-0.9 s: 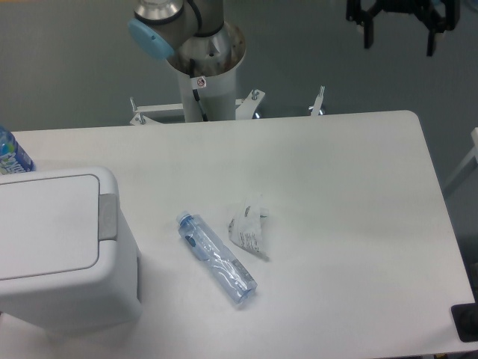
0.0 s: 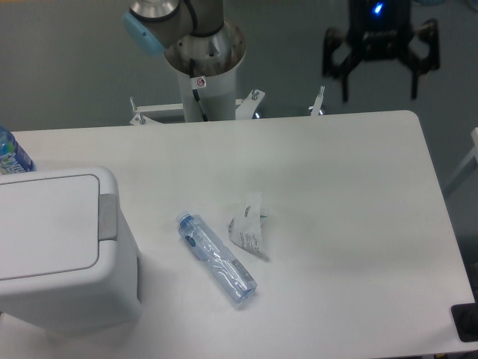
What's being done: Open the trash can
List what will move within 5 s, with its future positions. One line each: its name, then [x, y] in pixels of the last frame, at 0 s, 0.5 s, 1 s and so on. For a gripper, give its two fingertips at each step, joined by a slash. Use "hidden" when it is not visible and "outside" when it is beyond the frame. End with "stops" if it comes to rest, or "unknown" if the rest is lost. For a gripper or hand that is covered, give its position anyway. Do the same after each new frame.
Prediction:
gripper: [403, 129]/[341, 130] [330, 178]/[270, 187] [250, 211]/[191, 218] [203, 222]/[144, 227] [181, 228]/[121, 232] [171, 233]/[112, 235] [167, 236]/[108, 238] [164, 237]/[105, 238] [164, 238]/[106, 239] [164, 239]/[106, 240] [228, 232]/[167, 245]

